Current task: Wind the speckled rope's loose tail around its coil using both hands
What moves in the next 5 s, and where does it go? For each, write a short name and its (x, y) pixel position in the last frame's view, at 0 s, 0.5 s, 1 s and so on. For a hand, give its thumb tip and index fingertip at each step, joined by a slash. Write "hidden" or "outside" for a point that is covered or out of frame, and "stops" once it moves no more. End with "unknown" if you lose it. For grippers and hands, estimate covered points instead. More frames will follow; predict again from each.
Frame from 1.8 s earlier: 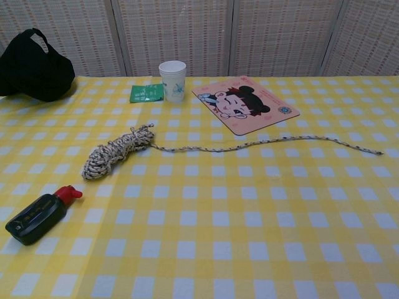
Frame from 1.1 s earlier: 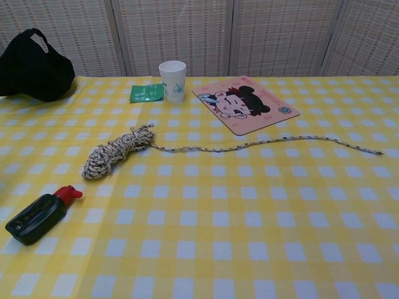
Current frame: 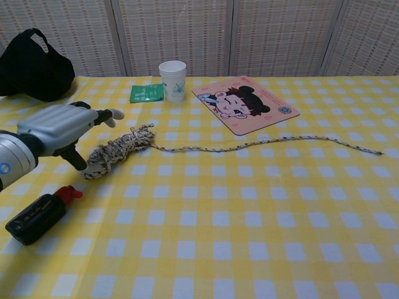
speckled rope coil: (134, 146) (139, 148) (140, 148) (140, 148) (139, 148) (137, 147) (138, 143) (139, 129) (140, 120) stops
left robot hand: (102, 167)/(123, 116) (93, 159)/(109, 113) (97, 160)/(108, 129) (107, 160)/(108, 139) (110, 158)/(106, 140) (107, 158)/(105, 140) (105, 152)/(107, 135) (108, 139)/(107, 119) (111, 132)/(109, 107) (110, 132)/(108, 105) (110, 132)/(108, 104)
right robot hand: outside outside outside outside outside outside outside outside (398, 103)/(397, 96) (357, 112)/(348, 105) (312, 130)/(299, 119)

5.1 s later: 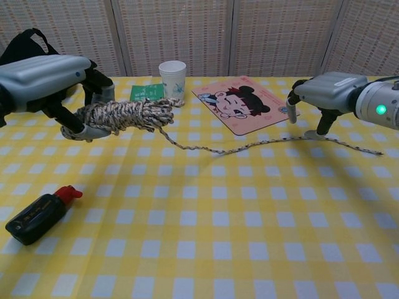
speckled rope coil: (140, 118) (140, 120) (138, 123) (137, 125) (137, 125) (136, 121) (124, 92) (123, 75) (130, 84) (147, 95) (178, 93)
left robot hand: (110, 132)/(108, 104) (111, 134)/(109, 105) (108, 136)/(107, 108) (107, 140)/(105, 111) (108, 141)/(105, 113) (107, 137)/(104, 109) (97, 108)/(89, 76) (101, 87)/(89, 59) (113, 94)/(100, 69) (136, 108)/(122, 84) (168, 108)/(155, 79)
right robot hand: (305, 134)/(293, 122) (289, 135)/(279, 123) (282, 137)/(278, 130) (282, 141)/(280, 135) (285, 143)/(284, 138) (286, 143)/(287, 138) (286, 129)/(287, 126) (256, 115)/(256, 111) (212, 78)/(212, 73) (181, 51)/(182, 46) (188, 46)/(189, 41)

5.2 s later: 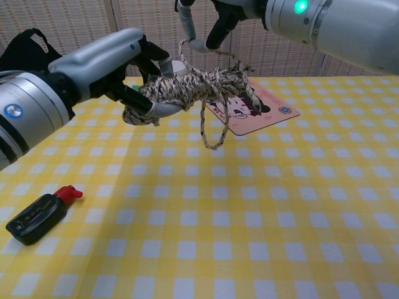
speckled rope coil: (191, 92) (193, 49) (161, 7) (139, 2) (123, 8) (122, 25) (127, 26) (127, 12) (136, 20) (138, 28) (139, 38)
left robot hand: (181, 108)/(168, 77) (181, 67)/(163, 33) (162, 17)/(143, 0) (140, 3)/(123, 0) (126, 11)/(109, 0) (117, 35)/(101, 10) (122, 38)/(105, 15) (126, 21)/(109, 0) (133, 30)/(115, 3) (132, 39)/(112, 15) (130, 49)/(111, 27)
right robot hand: (190, 44)/(192, 39) (231, 52)/(231, 47) (246, 78)/(247, 73) (233, 98)/(234, 94) (221, 89)/(221, 85) (202, 68)/(203, 64) (195, 65)/(196, 60) (199, 80)/(201, 76) (183, 84)/(183, 80) (183, 83)/(183, 79) (184, 69)/(184, 64)

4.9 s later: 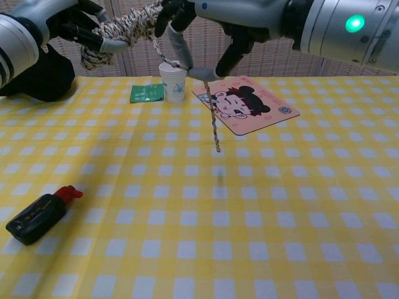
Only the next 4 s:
speckled rope coil: (137, 34) (146, 51) (158, 64) (165, 61) (166, 58) (171, 41) (166, 21) (152, 5) (131, 6)
left robot hand: (128, 45)/(108, 24) (140, 65)/(122, 41) (152, 81)/(137, 54) (157, 80)/(143, 51) (159, 79)/(146, 47) (161, 63)/(146, 29) (160, 41)/(141, 5) (156, 16)/(137, 0) (143, 12)/(125, 0)
right robot hand: (189, 73)/(188, 68) (169, 51)/(169, 46) (163, 26)/(165, 21) (179, 22)/(181, 17) (189, 24)/(191, 18) (203, 28)/(203, 21) (202, 44)/(204, 39) (199, 57)/(201, 52) (222, 59)/(212, 0)

